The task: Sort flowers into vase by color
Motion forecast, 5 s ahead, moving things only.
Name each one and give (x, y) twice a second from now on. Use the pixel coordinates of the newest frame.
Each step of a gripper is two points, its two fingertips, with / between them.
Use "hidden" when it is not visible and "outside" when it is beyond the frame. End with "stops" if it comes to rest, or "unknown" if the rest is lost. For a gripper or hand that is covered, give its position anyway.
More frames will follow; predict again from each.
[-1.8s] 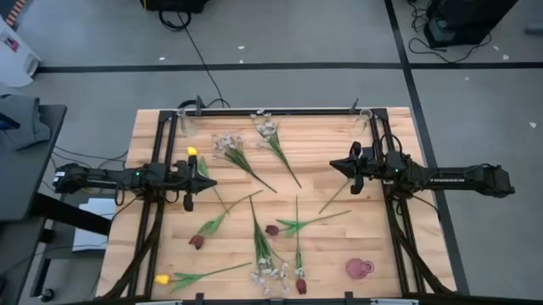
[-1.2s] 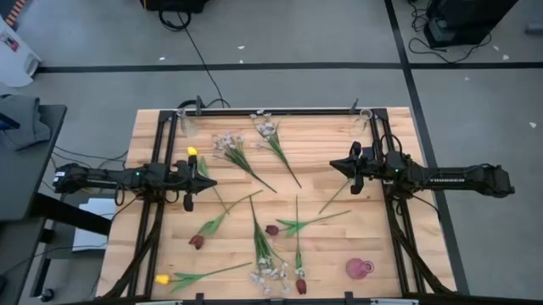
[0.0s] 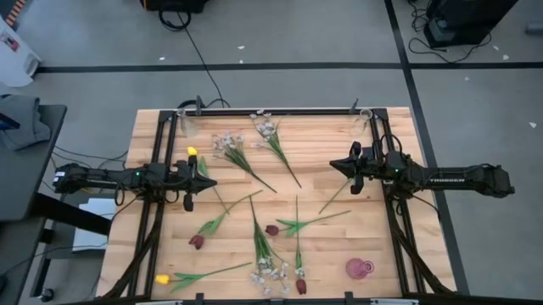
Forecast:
robot's left gripper: (218, 184)/(218, 185) (218, 184)/(218, 185) (218, 184)/(218, 185) (218, 184)/(218, 185) (218, 184)/(218, 185) (218, 184)/(218, 185) (218, 179)/(218, 179) (213, 168)/(213, 168) (212, 162)/(211, 161) (200, 171)/(201, 171) (212, 191)/(213, 191)
robot's right gripper: (330, 162)/(330, 161) (330, 162)/(330, 161) (330, 162)/(330, 161) (355, 133)/(354, 133) (343, 124)/(343, 124) (337, 96)/(337, 96) (306, 114)/(306, 114) (300, 122)/(300, 121) (299, 124)/(299, 123) (297, 130)/(297, 130) (311, 140)/(312, 139)

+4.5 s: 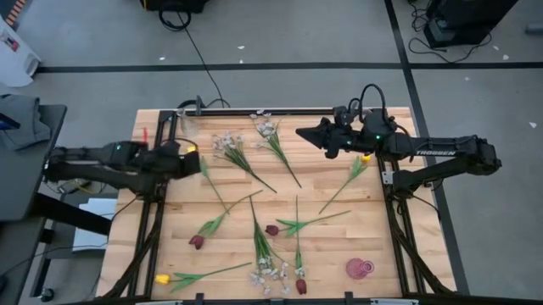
yellow tulip: (205, 175) (205, 175) (205, 175) (205, 175) (205, 175) (205, 175) (205, 175) (206, 176) (218, 176) (228, 148) (231, 103)
robot's left gripper: (200, 171)/(201, 171) (212, 191)/(213, 191) (235, 195)/(244, 194) (210, 197)/(228, 190) (210, 199)/(224, 190) (212, 197)/(223, 189) (213, 196)/(220, 191) (216, 197)/(220, 194) (222, 196)/(222, 196) (255, 191)/(255, 191) (275, 156)/(275, 156)
robot's right gripper: (297, 130)/(297, 130) (311, 140)/(312, 139) (346, 137)/(346, 136) (348, 148)/(347, 146) (349, 147)/(348, 146) (349, 144)/(349, 143) stops

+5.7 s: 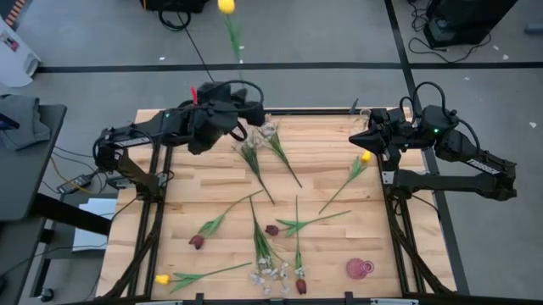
yellow tulip: (235, 39) (202, 35) (182, 44) (174, 64) (158, 65) (153, 66) (153, 68) (153, 68) stops
robot's left gripper: (243, 87)/(243, 87) (189, 73)/(190, 73) (191, 80)/(191, 80) (187, 98)/(187, 98) (170, 93)/(170, 93) (169, 92)/(169, 92) (168, 91)/(168, 91) (169, 92)/(169, 92) (173, 95)/(173, 95) stops
robot's right gripper: (350, 140)/(349, 139) (349, 132)/(349, 131) (344, 122)/(344, 121) (338, 120)/(338, 119) (334, 117)/(334, 116) stops

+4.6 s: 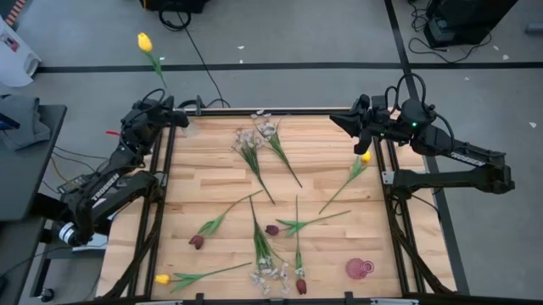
yellow tulip: (158, 69) (156, 71) (156, 66) (157, 82) (154, 80) (148, 82) (159, 82) (156, 81) (156, 82) (169, 110) (168, 108)

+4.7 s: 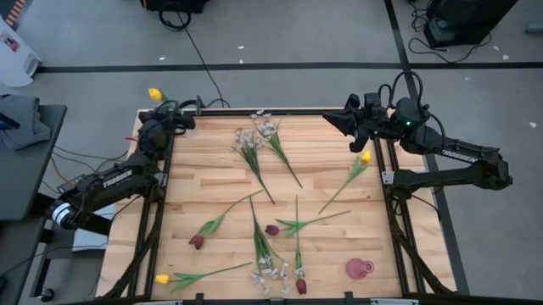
robot's left gripper: (171, 101)/(179, 102) (167, 103)/(176, 105) (147, 110)/(165, 112) (161, 122)/(178, 121) (184, 129)/(188, 125) (170, 106)/(171, 109) (177, 128)/(169, 136) (174, 149)/(180, 157) (184, 158)/(178, 166) (184, 123)/(186, 133) (205, 132)/(211, 142)
robot's right gripper: (324, 114)/(323, 113) (323, 118)/(323, 117) (323, 119)/(323, 118) (324, 112)/(324, 111) (326, 105)/(326, 104) (329, 97)/(329, 96) (335, 83)/(336, 82) (339, 76)/(340, 76) (325, 81)/(325, 80) (298, 131)/(299, 131) (300, 152)/(301, 152)

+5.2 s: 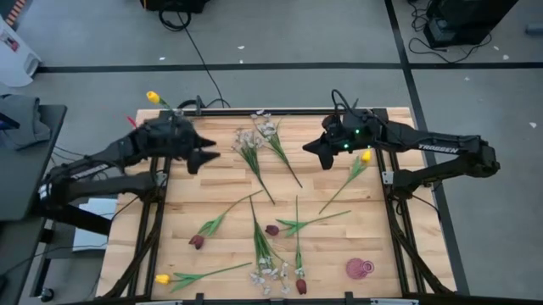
robot's left gripper: (218, 146)/(221, 157) (217, 194)/(222, 203) (219, 197)/(229, 201) (220, 196)/(232, 194) (226, 198)/(231, 204) (227, 200)/(232, 206) (233, 197)/(236, 203) stops
robot's right gripper: (303, 148)/(303, 148) (323, 145)/(324, 145) (349, 159)/(350, 160) (350, 179)/(351, 180) (304, 203)/(305, 204) (295, 244)/(299, 245) (294, 229)/(307, 233) (292, 230)/(303, 235) (280, 241)/(291, 244) (287, 251)/(293, 252) (282, 247)/(286, 248)

